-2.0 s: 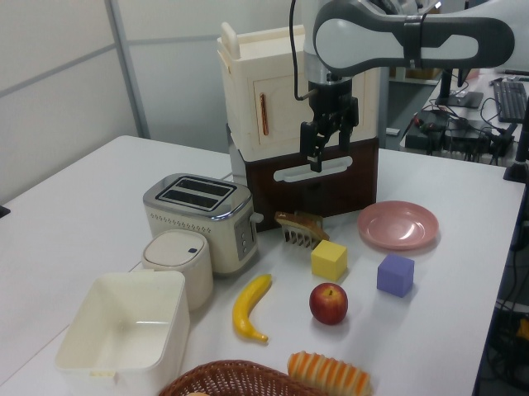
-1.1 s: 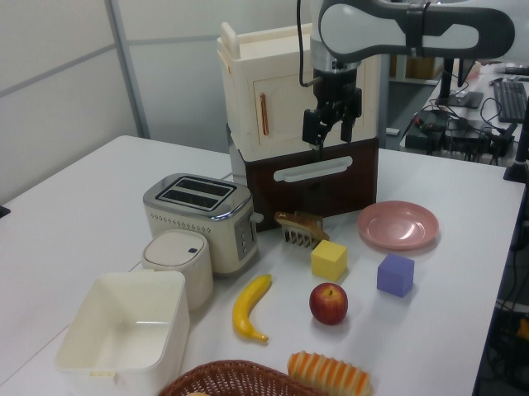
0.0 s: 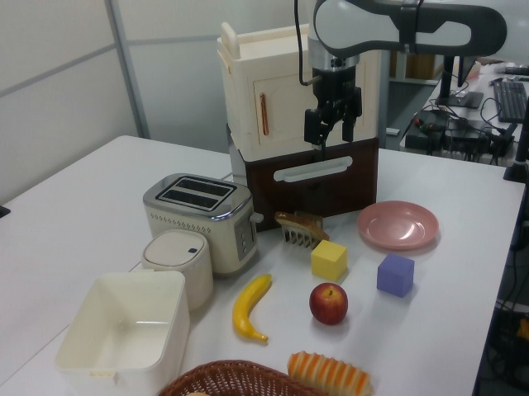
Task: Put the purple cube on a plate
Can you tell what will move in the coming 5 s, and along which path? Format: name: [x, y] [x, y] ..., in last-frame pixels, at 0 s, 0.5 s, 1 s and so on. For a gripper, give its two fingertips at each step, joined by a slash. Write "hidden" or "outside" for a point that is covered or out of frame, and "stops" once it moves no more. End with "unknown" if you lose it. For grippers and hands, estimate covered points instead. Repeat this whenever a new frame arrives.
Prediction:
gripper: [347, 141]/[321, 159] [349, 152]/[324, 170] [376, 199]/[354, 220] [403, 204]/[381, 223] [399, 202]/[373, 222] [394, 191]/[367, 212] [390, 191]/[363, 213] [388, 200]/[362, 222] [387, 216]/[362, 238] [408, 228]/[383, 250] [424, 229]/[402, 253]

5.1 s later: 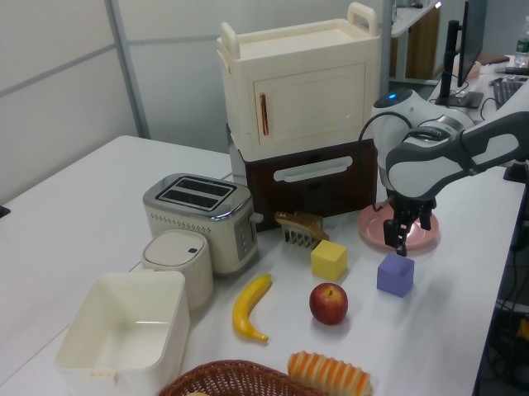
purple cube: [396, 275] [396, 275] [396, 275] [396, 273] [398, 256] [398, 229] [396, 215] [396, 210] [396, 212] [393, 216] [393, 216]
gripper: [426, 230]/[403, 254] [416, 238]/[396, 264] [407, 244]/[389, 271] [404, 256]/[387, 280] [399, 261]/[388, 277] [403, 220]/[389, 234] [402, 207]/[387, 219] [402, 204]/[386, 215] [408, 200]/[384, 215] [404, 195]/[377, 211] [371, 164]/[342, 184]

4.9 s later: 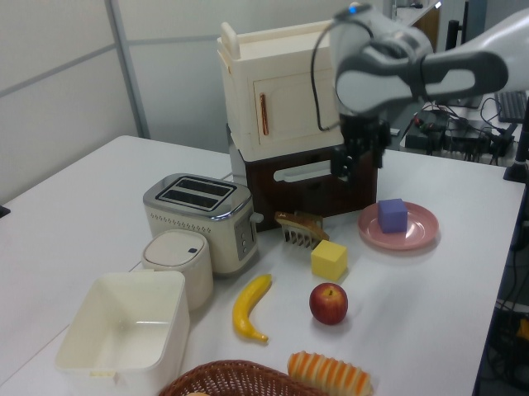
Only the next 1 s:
gripper: [378, 168]/[350, 188] [351, 172]/[324, 195] [344, 168]/[317, 190]

